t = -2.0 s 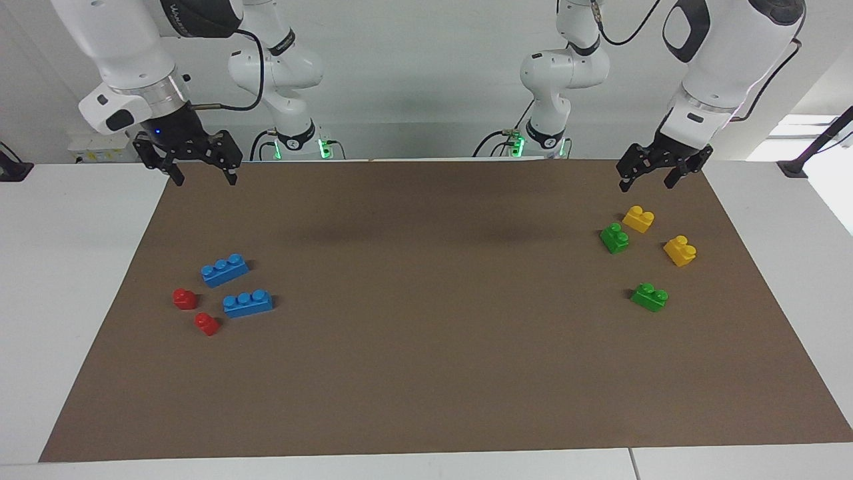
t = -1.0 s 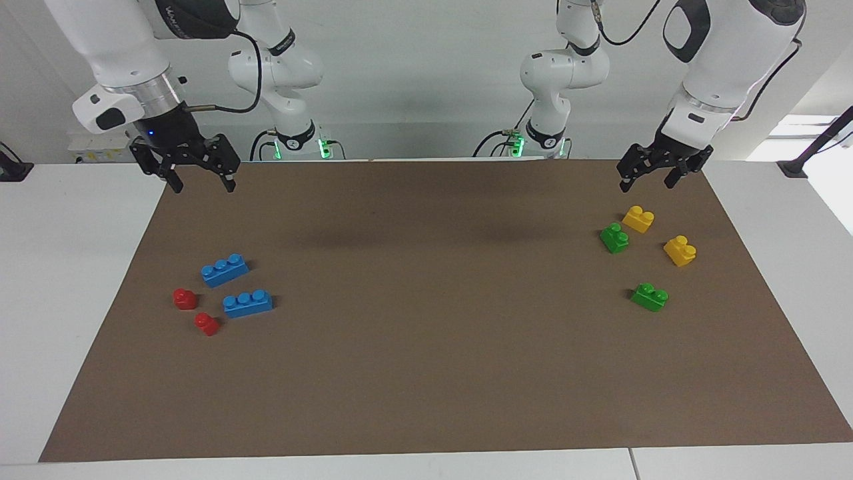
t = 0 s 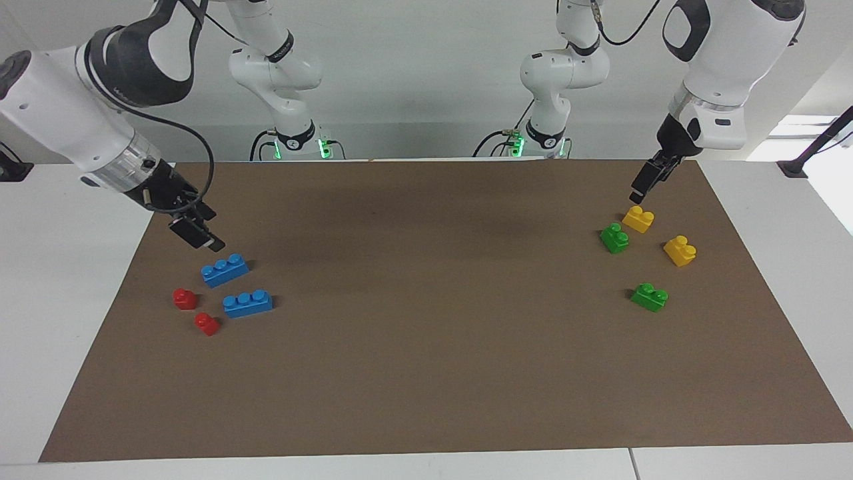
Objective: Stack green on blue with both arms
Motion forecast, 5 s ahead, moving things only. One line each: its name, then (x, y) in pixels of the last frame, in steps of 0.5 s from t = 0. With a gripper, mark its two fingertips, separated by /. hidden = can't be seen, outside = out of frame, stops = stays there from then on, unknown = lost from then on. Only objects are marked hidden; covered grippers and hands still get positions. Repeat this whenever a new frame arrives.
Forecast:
long blue brick: (248, 304) (248, 304) (248, 304) (248, 304) (248, 304) (248, 304) (248, 304) (248, 304) (250, 305) (261, 305) (351, 296)
robot's left gripper: (638, 199)/(661, 178) (646, 206)/(656, 180) (654, 221)/(655, 193) (654, 242)/(654, 213) (660, 261)/(663, 232) (664, 278)/(668, 249) (668, 297)/(672, 267) (677, 316)/(679, 286) (665, 320)/(667, 291) (660, 320)/(661, 291) (658, 319)/(659, 295)
robot's right gripper: (213, 219)/(221, 248) (220, 253)/(223, 288) (218, 266)/(220, 301) (222, 273)/(223, 309) (230, 281)/(232, 316) (234, 287)/(235, 320) (235, 292)/(234, 322) (235, 301)/(234, 319) (237, 306)/(236, 318) (253, 312)/(253, 324) (338, 298)/(338, 312)

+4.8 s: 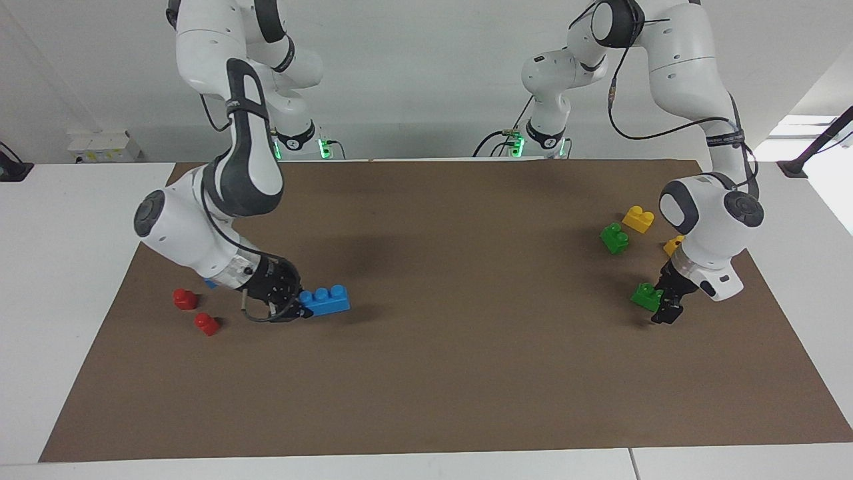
long blue brick: (325, 300) (403, 288) (427, 283) (441, 281) (447, 274) stops
green brick: (649, 297) (646, 300) (645, 300) (638, 293) (540, 267) (484, 251) (464, 250) (454, 249) (449, 249) (448, 255) (448, 257)
robot's left gripper: (659, 321)/(660, 292) (658, 314)/(658, 303) (654, 316)/(654, 305) (624, 295)/(623, 283) (540, 278)/(538, 266) (493, 264)/(492, 252) (478, 263)/(476, 252) (467, 261)/(465, 251) (464, 261)/(462, 252) (462, 269)/(460, 259) (461, 271)/(459, 261)
robot's right gripper: (308, 302)/(308, 315) (388, 284)/(388, 298) (429, 276)/(428, 288) (431, 277)/(430, 288) (433, 272)/(433, 282) stops

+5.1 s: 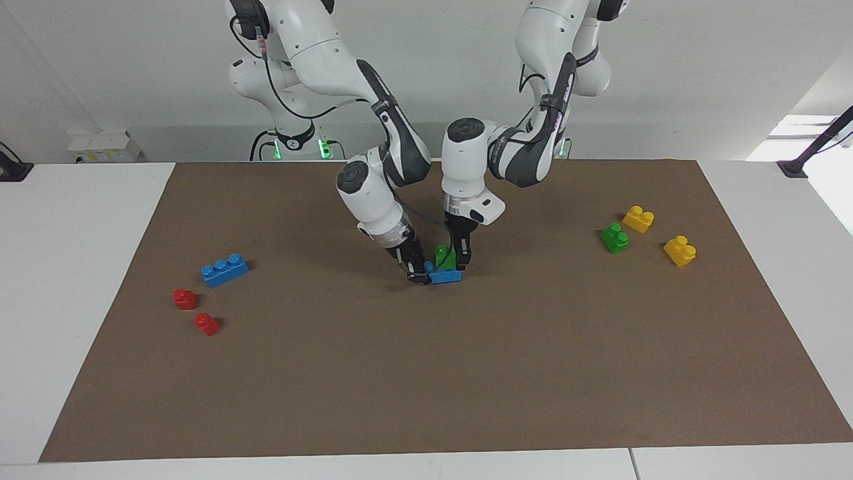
robot's left gripper: (461, 272)/(459, 262) (464, 275)/(462, 262) (475, 280)/(470, 256) (500, 283)/(500, 257) (528, 288)/(534, 262) (563, 292)/(576, 266) (600, 292)/(619, 267) (630, 283)/(658, 261) (653, 258)/(688, 244) (648, 214)/(685, 204) (645, 195)/(687, 189)
robot's right gripper: (426, 272)/(428, 282) (426, 272)/(428, 282) (426, 272)/(427, 283) (414, 270)/(416, 294) (384, 269)/(385, 298) (310, 259)/(327, 285) (234, 245)/(275, 250) (201, 200)/(247, 200) (177, 188)/(226, 186) stops

